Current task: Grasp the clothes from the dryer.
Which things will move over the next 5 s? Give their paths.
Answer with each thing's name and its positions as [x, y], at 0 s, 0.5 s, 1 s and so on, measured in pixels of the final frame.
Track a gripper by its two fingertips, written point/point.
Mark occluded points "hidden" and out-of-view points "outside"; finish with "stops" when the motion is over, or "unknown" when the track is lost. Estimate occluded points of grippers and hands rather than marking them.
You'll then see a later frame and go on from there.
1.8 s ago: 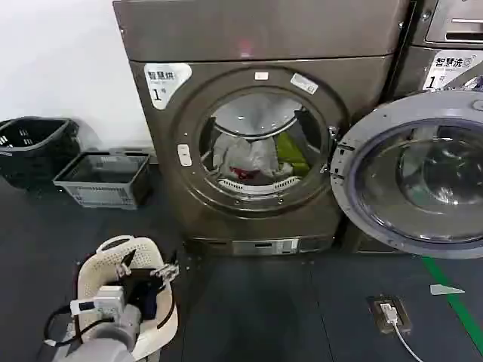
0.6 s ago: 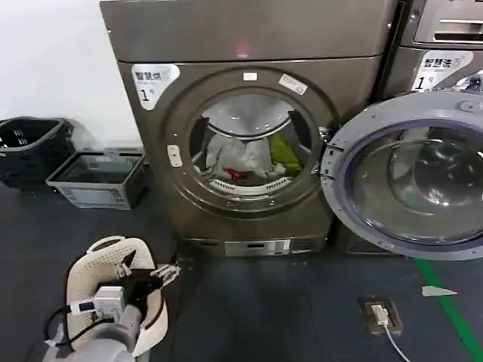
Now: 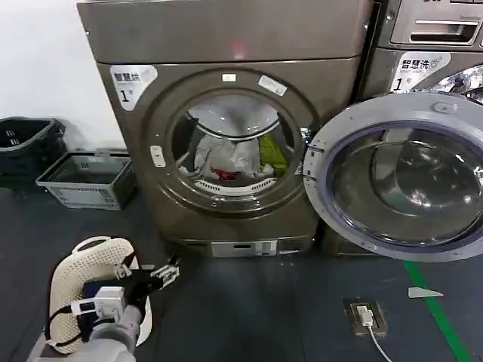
grey garment with red patch: [226, 160] [215, 161] [206, 161] [197, 162] [193, 165] [190, 169] [188, 175] [185, 181] [184, 189] [182, 196] [180, 206]

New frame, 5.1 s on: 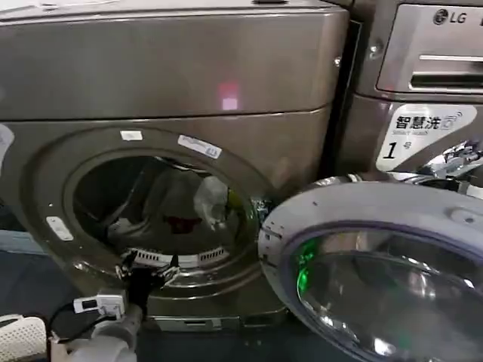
grey garment with red patch: [180, 208] [174, 220] [175, 229] [175, 235] stops
robot's left gripper: [145, 249]/[176, 250] [145, 249]/[176, 250] [143, 249]/[174, 249] [138, 242]/[169, 243] [142, 222]/[170, 223] [151, 190]/[178, 191] [154, 180]/[179, 182] [165, 173]/[182, 189] [181, 192]/[186, 213] [185, 206]/[184, 228] [181, 212]/[177, 233]

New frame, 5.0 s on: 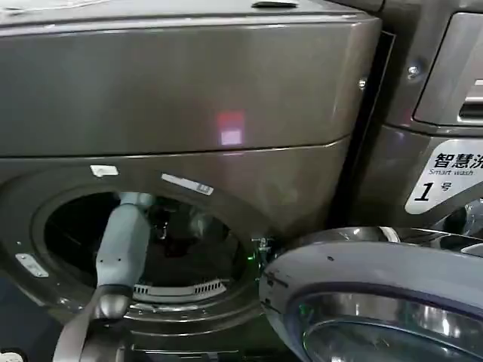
grey garment with red patch: [175, 235] [175, 235] [176, 236] [177, 238] [180, 237] [183, 236] [185, 234] [189, 230] [185, 220] [179, 211] [178, 208]
robot's left gripper: [181, 212]/[177, 233] [186, 215]/[182, 236] [197, 224]/[194, 244] [198, 235]/[195, 254] [198, 246]/[198, 247] [200, 246]/[200, 246] [203, 245]/[203, 245] [213, 224]/[213, 224] [218, 173]/[218, 173] [203, 140]/[203, 140] [191, 133]/[191, 133]

